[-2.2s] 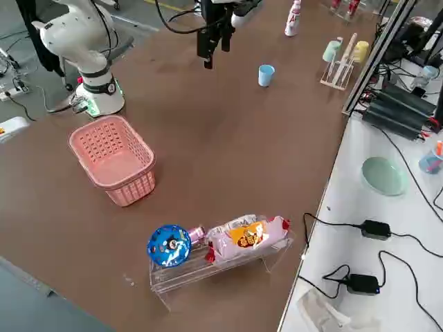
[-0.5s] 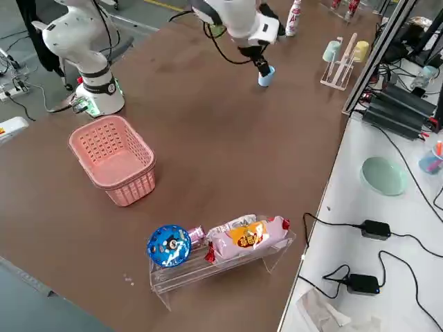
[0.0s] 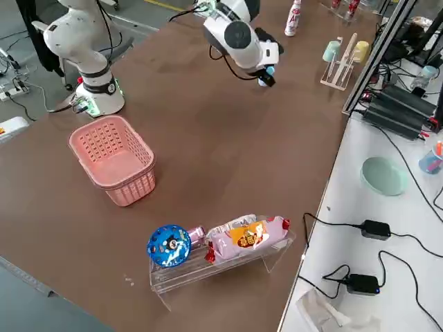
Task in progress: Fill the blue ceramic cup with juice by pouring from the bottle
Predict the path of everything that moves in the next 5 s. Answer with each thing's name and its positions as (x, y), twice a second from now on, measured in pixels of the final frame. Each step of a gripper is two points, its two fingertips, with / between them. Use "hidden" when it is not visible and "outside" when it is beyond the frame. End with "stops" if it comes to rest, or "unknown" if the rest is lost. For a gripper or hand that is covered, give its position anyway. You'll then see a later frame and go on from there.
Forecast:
left gripper: (273, 85)/(273, 66) (271, 97)/(269, 76) (269, 95)/(266, 74) (266, 93)/(263, 73) (267, 92)/(264, 72) (269, 92)/(266, 72) (272, 91)/(267, 71) (272, 90)/(268, 72) (271, 89)/(268, 72) (271, 87)/(267, 72) (270, 85)/(267, 73)
right gripper: outside outside outside (292, 8)/(309, 14) (291, 10)/(308, 16) (290, 13)/(307, 19) (288, 16)/(305, 22) (288, 17)/(303, 22) (289, 17)/(302, 22) (291, 16)/(304, 21) (292, 15)/(305, 20)

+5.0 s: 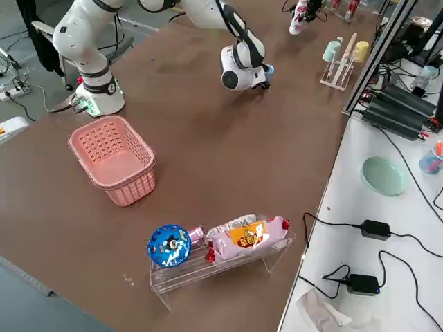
white and pink juice bottle: (298, 17) (298, 22) (298, 27) (297, 33) (291, 41) (287, 43) (283, 45) (280, 46) stops
right gripper: (292, 15)/(305, 20) (292, 20)/(306, 25) (291, 26)/(306, 31) (290, 31)/(305, 37) (284, 38)/(299, 44) (280, 40)/(295, 46) (276, 41)/(290, 49) (274, 42)/(288, 50) stops

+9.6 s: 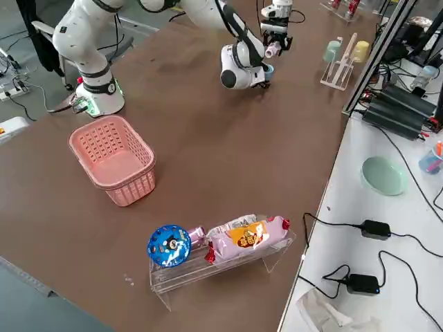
white and pink juice bottle: (273, 49) (273, 50) (273, 52) (274, 52) (275, 52) (276, 52) (276, 52) (277, 52) (280, 48) (288, 37) (295, 26)
right gripper: (269, 44)/(280, 53) (269, 45)/(281, 54) (269, 46)/(281, 54) (269, 46)/(282, 55) (270, 46)/(282, 55) (270, 46)/(283, 55) (271, 46)/(283, 56) (271, 46)/(284, 56) (275, 44)/(287, 54) (282, 34)/(295, 42) (289, 24)/(302, 30)

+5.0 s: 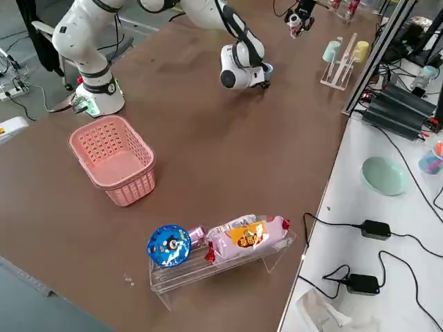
white and pink juice bottle: (295, 26) (295, 19) (294, 13) (294, 7) (294, 12) (294, 15) stops
left gripper: (269, 84)/(265, 71) (269, 85)/(265, 71) (269, 86)/(265, 70) (269, 86)/(265, 70) (269, 87)/(265, 69) (270, 87)/(266, 67) (272, 86)/(269, 66) (275, 87)/(272, 66) (278, 91)/(278, 70) (281, 96)/(284, 74) (277, 95)/(284, 73)
right gripper: (289, 24)/(302, 30) (289, 17)/(302, 23) (289, 10)/(302, 15) (289, 3)/(302, 8) (289, 9)/(303, 13) (289, 12)/(303, 17) (289, 14)/(304, 19) (289, 15)/(305, 20) (290, 14)/(306, 19) stops

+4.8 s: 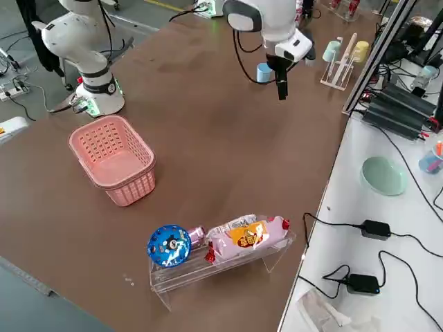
left gripper: (282, 99)/(288, 77) (269, 88)/(278, 68) (256, 78)/(268, 59) (243, 67)/(258, 50) (238, 60)/(253, 45) (235, 56)/(251, 41) stops

